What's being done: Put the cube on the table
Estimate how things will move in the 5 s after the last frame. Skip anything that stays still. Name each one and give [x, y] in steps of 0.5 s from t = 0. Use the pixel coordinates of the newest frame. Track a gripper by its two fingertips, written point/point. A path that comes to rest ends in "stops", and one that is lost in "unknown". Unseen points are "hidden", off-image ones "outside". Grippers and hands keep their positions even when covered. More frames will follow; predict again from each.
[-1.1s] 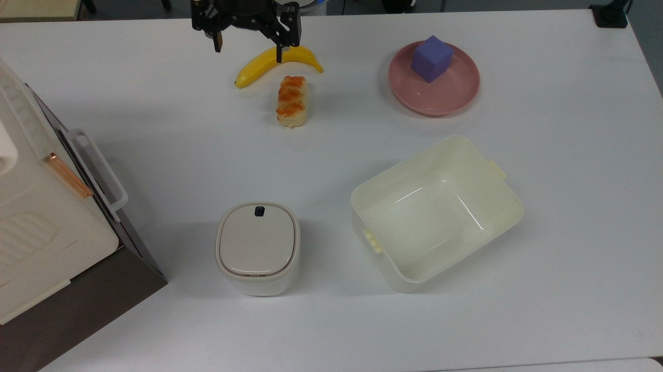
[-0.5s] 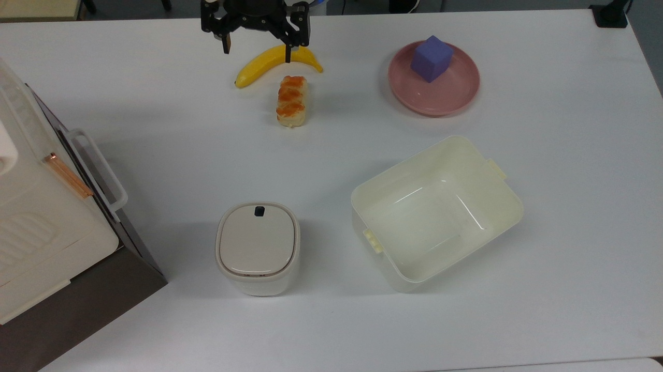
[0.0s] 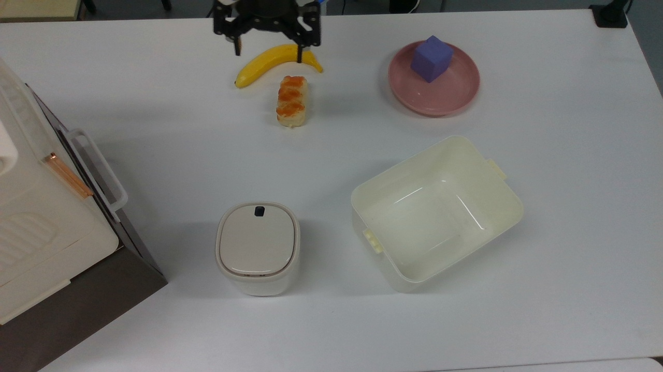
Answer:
purple cube: [432, 59] [432, 59] [432, 59] [432, 59] [432, 59] [432, 59] [420, 61] [362, 78] [269, 111] [224, 152] [211, 177]
gripper: [240, 52]/[296, 58] [318, 54]/[371, 51] [385, 48]/[428, 37] [421, 39]/[454, 23] [424, 53]/[453, 36] [425, 59]/[446, 47] [421, 53]/[439, 43] [352, 72]/[376, 66] [254, 106]/[281, 104] [197, 108]/[248, 109] [183, 45]/[241, 55]

